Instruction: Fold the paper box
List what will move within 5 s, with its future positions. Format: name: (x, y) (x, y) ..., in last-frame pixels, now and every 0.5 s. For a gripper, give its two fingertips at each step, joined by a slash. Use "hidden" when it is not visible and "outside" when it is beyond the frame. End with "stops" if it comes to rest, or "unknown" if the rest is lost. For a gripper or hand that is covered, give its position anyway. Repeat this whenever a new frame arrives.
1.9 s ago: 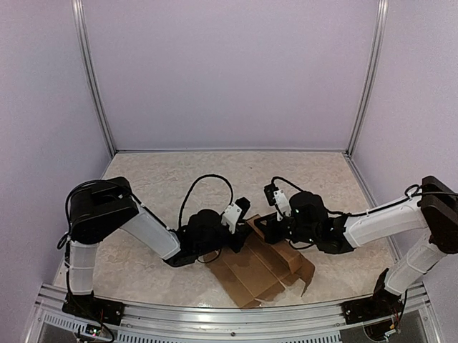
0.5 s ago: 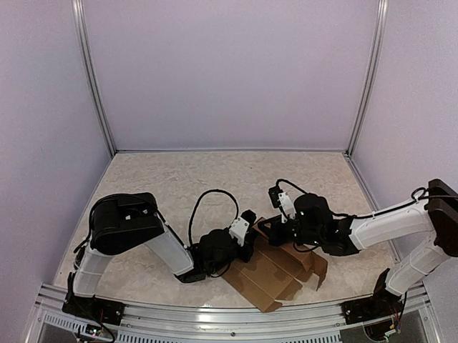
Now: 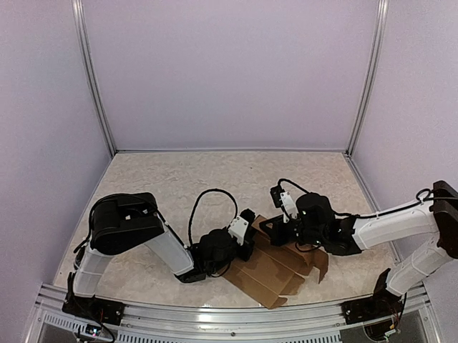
brown cardboard box: (272, 262) (271, 262) (266, 266) (266, 271) (264, 272) (261, 271) (260, 269) (257, 259) (256, 241) (255, 232) (254, 233)
robot's left gripper: (255, 229)/(255, 230) (252, 229)/(253, 229) (249, 230)/(249, 230) (256, 234)/(257, 235) (256, 233)/(257, 234) (251, 234)/(252, 235) (247, 233)/(248, 234) (238, 225)/(239, 225) (224, 214)/(224, 214) (222, 204)/(223, 205) (220, 212)/(221, 212)
robot's right gripper: (261, 225)/(261, 225) (266, 222)/(266, 222) (282, 205)/(282, 205) (273, 224)/(273, 224) (265, 229)/(265, 229) (259, 231)/(259, 231) (255, 230)/(255, 230) (270, 217)/(270, 217) (292, 200)/(294, 199) (295, 196)/(295, 196) (289, 200)/(289, 200)

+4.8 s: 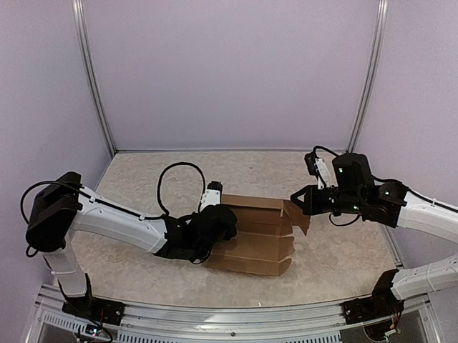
brown cardboard box: (254, 234) (254, 232) (254, 229) (255, 224) (251, 218) (243, 210) (242, 202) (242, 199) (243, 199) (245, 201) (242, 206)
robot's left gripper: (220, 212)/(220, 212) (220, 213)/(221, 213) (221, 213)/(221, 213) (227, 212)/(228, 212) (220, 205)/(220, 205) (213, 200)/(214, 200) (217, 191)/(218, 191) (223, 192)/(224, 192) (224, 192)/(224, 192) (221, 192)/(221, 191) (214, 190)/(214, 190)
robot's right gripper: (291, 198)/(291, 198) (286, 204)/(286, 204) (279, 198)/(279, 198) (269, 194)/(269, 194) (273, 196)/(273, 196) (293, 191)/(293, 191) (294, 202)/(294, 202) (289, 194)/(289, 194) (283, 190)/(283, 190) (277, 190)/(277, 190) (270, 192)/(270, 192)

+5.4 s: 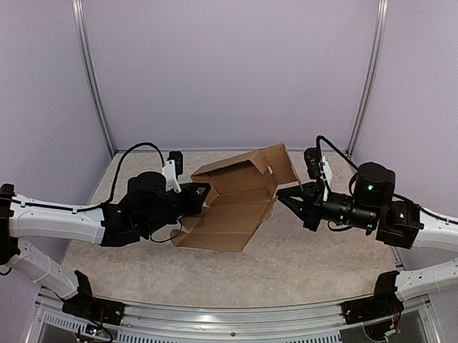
brown cardboard box: (235, 200) (226, 208) (221, 215) (220, 220) (220, 220) (221, 219) (220, 216) (219, 213) (222, 212) (222, 214) (217, 214)
robot's left gripper: (208, 186)/(208, 186) (195, 182)/(196, 182) (193, 186)/(194, 186) (196, 188)/(197, 188) (197, 189)/(198, 189) (196, 188)/(197, 189) (191, 186)/(192, 186) (191, 186)/(192, 186) (194, 187)/(194, 187) (192, 190)/(193, 190) (186, 192)/(192, 192)
robot's right gripper: (277, 195)/(278, 194) (288, 219)/(294, 208) (292, 210)/(298, 194) (278, 215)/(283, 198) (274, 211)/(278, 196) (265, 210)/(271, 198) (259, 208)/(266, 198) (253, 202)/(263, 193) (254, 189)/(265, 183) (254, 186)/(259, 184) (251, 184)/(252, 184)

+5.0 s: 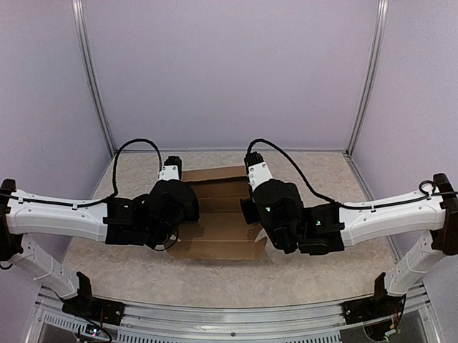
brown cardboard box: (217, 214) (222, 221) (232, 235) (228, 253) (224, 268) stops
robot's left gripper: (186, 192)/(193, 192) (181, 198)/(202, 198) (172, 208)/(195, 212) (180, 203)/(201, 208) (208, 207)/(218, 210) (224, 219)/(224, 219) (225, 224)/(226, 224) stops
robot's right gripper: (250, 184)/(251, 184) (248, 185)/(249, 184) (249, 199)/(249, 199) (231, 218)/(232, 218) (227, 227)/(227, 227) (228, 231)/(228, 231) (227, 233)/(230, 229) (225, 231)/(230, 224) (225, 234)/(230, 227) (225, 234)/(229, 229) (224, 230)/(225, 230)

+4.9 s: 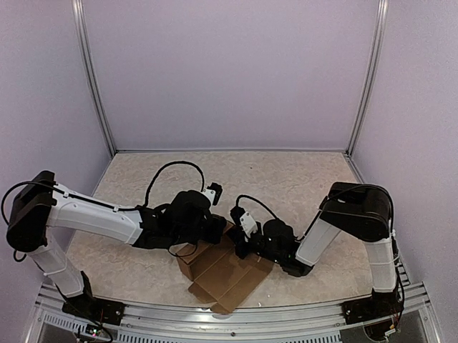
brown cardboard box: (224, 265) (224, 268) (224, 272) (226, 276) (225, 274) stops
robot's left gripper: (225, 223)/(225, 223) (197, 195)/(205, 195) (200, 224)/(200, 224) (215, 237)/(215, 237) (217, 235)/(217, 235) (217, 234)/(217, 234) (217, 233)/(217, 233) (213, 234)/(217, 234) (201, 233)/(208, 231) (187, 225)/(197, 225) (176, 213)/(190, 214)
robot's right gripper: (224, 230)/(225, 230) (222, 233)/(223, 232) (220, 236)/(221, 236) (219, 240)/(219, 240) (220, 238)/(221, 237) (220, 234)/(221, 233) (220, 232)/(221, 232) (222, 233)/(224, 232) (227, 235)/(236, 228) (228, 234)/(238, 225) (238, 246)/(248, 233)

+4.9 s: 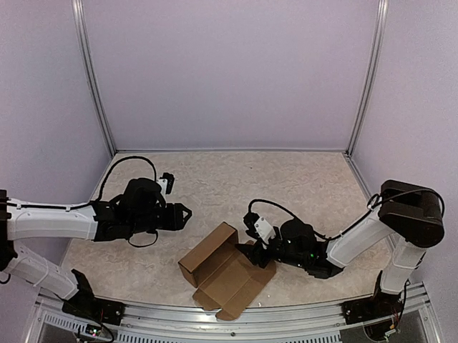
brown cardboard box: (226, 271) (226, 271) (226, 271) (226, 271) (226, 271) (223, 262) (227, 258) (245, 244) (267, 212) (269, 199) (260, 211)
robot's left gripper: (178, 213)/(191, 213) (170, 209)/(186, 212) (169, 208)/(185, 212) (170, 208)/(186, 213) (169, 209)/(183, 214) (170, 211)/(184, 216) (169, 210)/(182, 215) (181, 210)/(193, 215) (181, 205)/(192, 210) (176, 203)/(187, 208) (175, 203)/(186, 207)
robot's right gripper: (236, 246)/(246, 233) (262, 241)/(273, 229) (272, 266)/(283, 261) (269, 271)/(280, 267) (268, 269)/(274, 267) (267, 264)/(267, 264) (269, 240)/(269, 240) (283, 219)/(283, 219) (292, 193)/(292, 193) (290, 171)/(290, 171) (274, 185)/(274, 185)

